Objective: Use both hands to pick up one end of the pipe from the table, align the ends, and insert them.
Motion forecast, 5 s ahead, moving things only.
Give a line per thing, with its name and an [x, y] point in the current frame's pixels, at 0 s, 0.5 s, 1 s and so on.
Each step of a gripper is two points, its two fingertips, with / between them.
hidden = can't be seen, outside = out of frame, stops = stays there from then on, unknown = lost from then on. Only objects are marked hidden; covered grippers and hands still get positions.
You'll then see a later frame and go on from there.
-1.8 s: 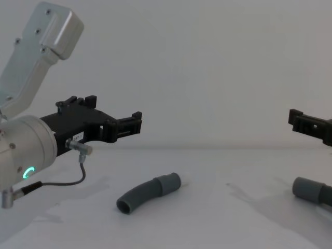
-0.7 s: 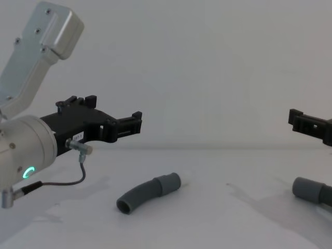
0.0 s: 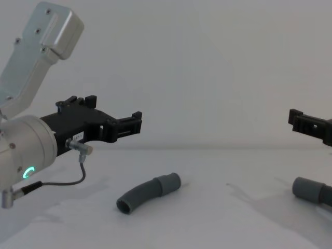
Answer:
left gripper: [138, 122]/[92, 103] [139, 122]/[92, 103] [153, 136]/[109, 115] [165, 152]/[124, 130] [166, 176]/[129, 150] [172, 183]/[134, 159] [177, 190]/[140, 167] [180, 195]/[142, 173] [177, 196]/[140, 175] [173, 196]/[140, 177] [166, 193]/[148, 181]

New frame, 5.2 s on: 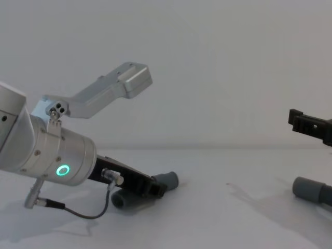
right gripper: [292, 117]/[331, 123] [306, 132]/[331, 133] [320, 153]/[331, 150] [319, 170]/[331, 166] [316, 186]/[331, 181] [311, 194]/[331, 187] [309, 199]/[331, 191] [310, 200]/[331, 192] [315, 199]/[331, 193] [321, 199]/[329, 193] [320, 192]/[329, 187]

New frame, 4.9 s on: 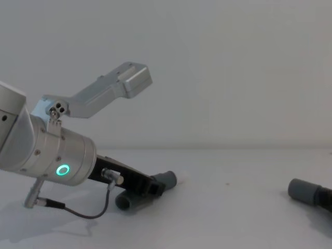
gray hose with white connector: [148, 188] [153, 168] [157, 148] [164, 133] [173, 124] [191, 120] [208, 116] [211, 118] [206, 119] [203, 116] [202, 117]
gray hose with wide socket: [313, 195] [311, 161] [308, 128] [306, 110] [306, 107] [306, 117] [305, 128] [305, 132] [304, 135] [303, 137] [306, 134]
left gripper: [161, 190]/[153, 184] [165, 170]/[157, 163] [169, 150]/[160, 143] [175, 136]/[165, 127] [184, 129]/[174, 118] [200, 126]/[191, 112] [215, 123]/[208, 108] [218, 125]/[211, 110] [213, 125]/[206, 111] [212, 122]/[204, 108] [210, 123]/[202, 109]
right gripper: [321, 199]/[329, 193] [317, 165]/[327, 160] [314, 131]/[325, 127] [317, 114]/[325, 110] [321, 113]/[328, 108] [325, 123]/[331, 118] [324, 134]/[330, 128] [322, 138]/[328, 132] [319, 140]/[327, 133] [318, 142]/[326, 134] [323, 140]/[329, 133]

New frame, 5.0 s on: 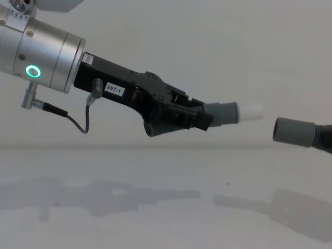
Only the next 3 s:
gray hose with white connector: [202, 117] [202, 118] [203, 118] [204, 118] [206, 116] [208, 110] [209, 108]
gray hose with wide socket: [306, 134] [307, 132] [306, 128] [304, 121] [302, 118] [298, 123] [297, 124]
left gripper: [210, 123]/[202, 109] [209, 125]/[202, 110] [210, 125]/[203, 110] [212, 125]/[204, 110] [213, 122]/[206, 108] [219, 116]/[213, 102] [222, 114]/[215, 100]
right gripper: [323, 140]/[329, 133] [326, 137]/[331, 131] [323, 133]/[329, 127] [319, 125]/[326, 119] [315, 120]/[322, 113] [307, 125]/[313, 117] [304, 126]/[310, 118]

